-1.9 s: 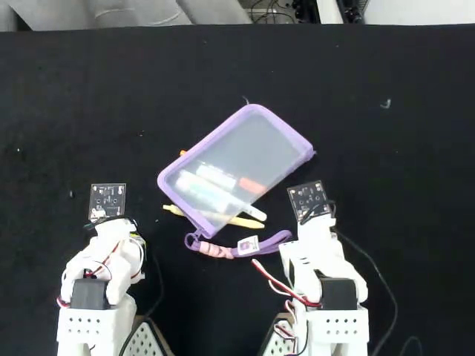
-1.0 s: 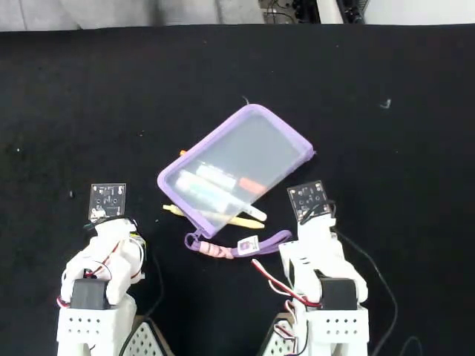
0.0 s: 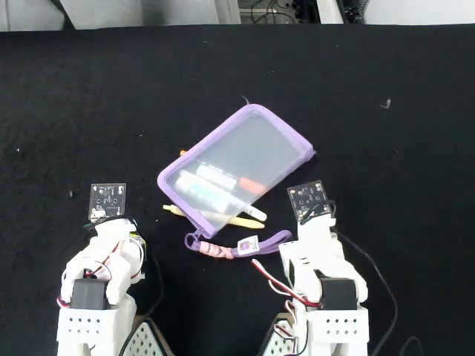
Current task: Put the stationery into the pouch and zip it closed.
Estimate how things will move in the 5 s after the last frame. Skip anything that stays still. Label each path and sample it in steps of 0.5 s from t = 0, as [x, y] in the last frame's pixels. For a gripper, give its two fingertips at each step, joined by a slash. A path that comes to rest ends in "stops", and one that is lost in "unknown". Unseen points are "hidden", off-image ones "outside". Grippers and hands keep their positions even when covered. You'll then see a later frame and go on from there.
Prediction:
purple mesh zipper pouch: [235, 168] [235, 168] [236, 168] [236, 168] [236, 167] [236, 163] [235, 156] [234, 153] [233, 152] [233, 149] [227, 146]
yellow pen: [214, 217] [214, 217] [214, 217] [214, 217] [214, 217] [214, 217] [212, 218] [209, 221] stops
right gripper: [301, 225]/[309, 224] [298, 226]/[306, 224] [284, 229]/[293, 225] [255, 239]/[267, 229] [231, 253]/[244, 235] [217, 251]/[228, 231] [208, 245]/[217, 222] [204, 237]/[211, 224] [205, 233]/[209, 226] [204, 214]/[208, 208] [200, 182]/[205, 176]

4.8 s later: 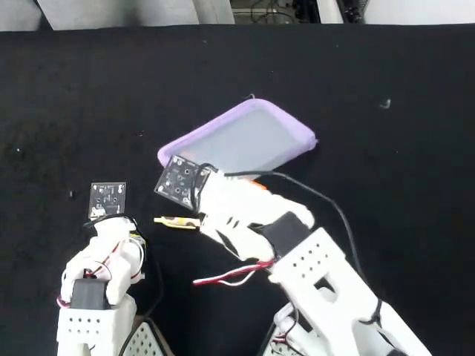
purple mesh zipper pouch: [235, 147] [215, 145] [200, 127] [182, 103] [271, 67] [275, 96] [249, 130] [226, 119] [173, 90] [148, 71] [182, 58]
right gripper: [204, 199]/[209, 193] [194, 157]/[199, 151] [190, 109]/[195, 104] [219, 63]/[225, 58] [280, 44]/[286, 40] [278, 91]/[284, 87] [215, 139]/[219, 133] [186, 117]/[191, 111] [170, 66]/[175, 61] [173, 36]/[179, 31] [244, 22]/[251, 18]

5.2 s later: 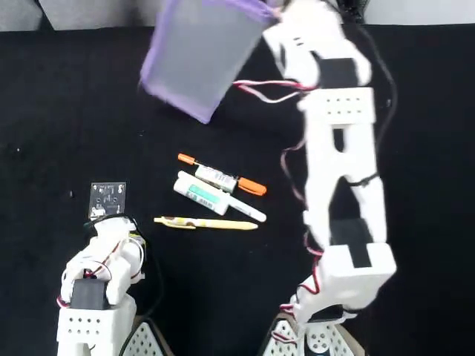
purple mesh zipper pouch: [206, 52] [256, 64] [234, 108] [220, 124] [214, 126] [217, 130] [216, 132] [215, 134] [214, 134] [209, 132] [202, 125]
left gripper: [123, 222]/[132, 223] [123, 222]/[132, 223] [123, 222]/[132, 223] [124, 222]/[133, 223] [129, 220]/[138, 222] [135, 212]/[149, 213] [138, 198]/[169, 201] [141, 184]/[189, 189] [142, 174]/[197, 183] [128, 168]/[191, 170] [120, 162]/[184, 163]
right gripper: [287, 17]/[295, 14] [328, 63]/[335, 60] [263, 137]/[269, 133] [202, 168]/[207, 162] [193, 165]/[198, 159] [194, 158]/[199, 152] [195, 163]/[201, 157] [197, 168]/[202, 162] stops

